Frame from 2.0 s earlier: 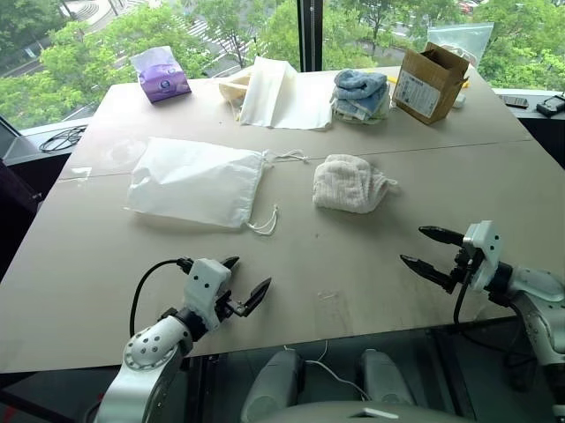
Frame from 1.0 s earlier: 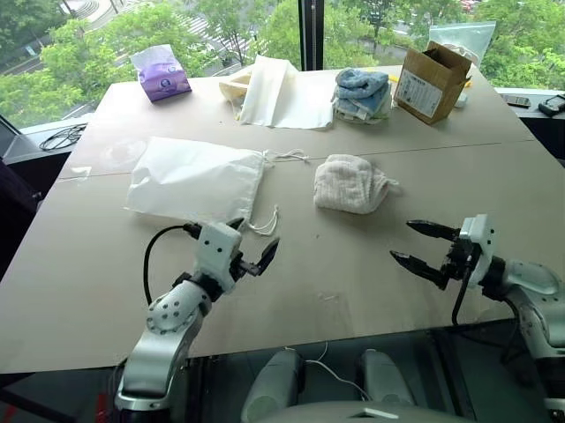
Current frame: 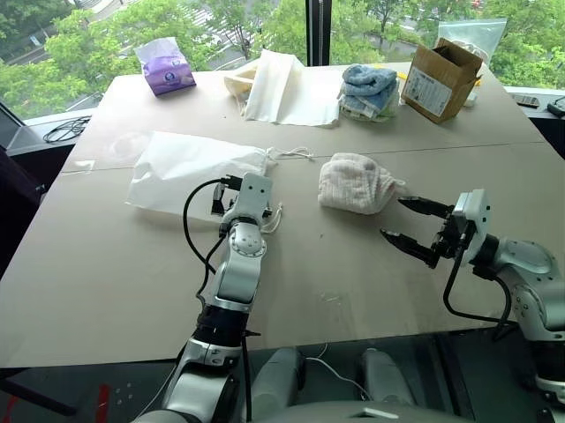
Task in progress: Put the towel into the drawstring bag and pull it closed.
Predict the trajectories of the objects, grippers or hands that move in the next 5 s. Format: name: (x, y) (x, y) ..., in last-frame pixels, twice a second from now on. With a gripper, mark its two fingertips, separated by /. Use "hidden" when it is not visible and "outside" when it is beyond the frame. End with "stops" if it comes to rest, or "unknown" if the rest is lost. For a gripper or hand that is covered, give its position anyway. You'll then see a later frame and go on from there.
white drawstring bag: (198, 182) (196, 168) (193, 154) (214, 144) (229, 137) (237, 135) (243, 145) (252, 158) (233, 179) (240, 161) (243, 174)
folded off-white towel: (351, 183) (351, 183) (351, 183) (346, 184) (340, 184) (325, 183) (313, 201) (299, 199) (290, 193) (294, 176) (291, 187)
left gripper: (241, 196)/(264, 199) (229, 178)/(242, 181) (216, 160)/(221, 162) (217, 142)/(222, 145) (218, 129)/(223, 131) (224, 124)/(228, 128) (239, 136)/(242, 140) (264, 150)/(267, 154) (285, 163)/(290, 166) (298, 174)/(302, 177) (295, 182)/(300, 186)
right gripper: (397, 199)/(380, 230) (400, 183)/(378, 211) (403, 167)/(377, 193) (375, 171)/(353, 191) (349, 179)/(336, 191) (334, 182)/(328, 188) (325, 204)/(320, 207) (307, 203)/(303, 206) (293, 196)/(290, 200) (299, 179)/(295, 182) (296, 190)/(292, 194)

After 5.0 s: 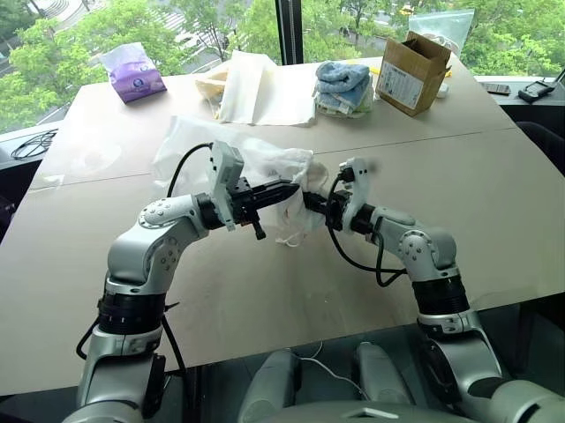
white drawstring bag: (243, 174) (256, 182) (265, 181) (269, 141) (279, 142) (298, 167) (305, 167) (316, 159) stops
folded off-white towel: (291, 187) (298, 195) (294, 189) (297, 157) (302, 152) (303, 171) (312, 172) (318, 163) stops
left gripper: (295, 182)/(300, 186) (301, 181)/(307, 187) (308, 183)/(314, 190) (317, 189)/(323, 196) (320, 182)/(327, 189) (323, 160)/(331, 165) (313, 136)/(319, 139) (313, 124)/(318, 128) (314, 123)/(322, 128) (316, 122)/(326, 128) (315, 123)/(328, 132)
right gripper: (296, 190)/(292, 194) (306, 200)/(303, 204) (299, 198)/(296, 202) (313, 167)/(309, 171) (313, 160)/(309, 165) (315, 166)/(303, 172) (322, 169)/(300, 178) (366, 197)/(340, 208) (369, 183)/(350, 192) (371, 169)/(359, 176) (373, 158)/(369, 161)

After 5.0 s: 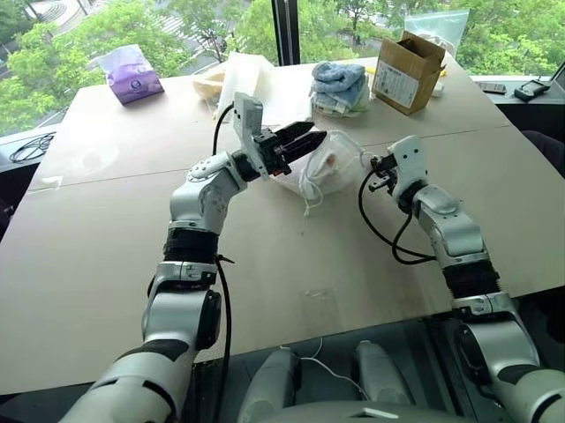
white drawstring bag: (316, 162) (307, 160) (307, 160) (308, 159) (311, 159) (314, 159) (314, 159) (314, 157) (315, 155) (319, 149) (319, 156)
left gripper: (315, 123)/(328, 132) (285, 190)/(295, 203) (307, 200)/(321, 211) (316, 194)/(321, 197) (265, 182)/(269, 184) (292, 196)/(313, 208) (302, 185)/(323, 199) (314, 187)/(320, 190) (242, 171)/(246, 174) (151, 137)/(156, 137) (156, 156)/(165, 160)
right gripper: (373, 158)/(369, 161) (375, 153)/(372, 156) (372, 152)/(368, 155) (373, 153)/(370, 156) (399, 155)/(395, 158) (413, 163)/(410, 165) (408, 162)/(404, 165) (406, 161)/(403, 164) (439, 161)/(436, 163) (493, 158)/(489, 160) (488, 182)/(480, 187)

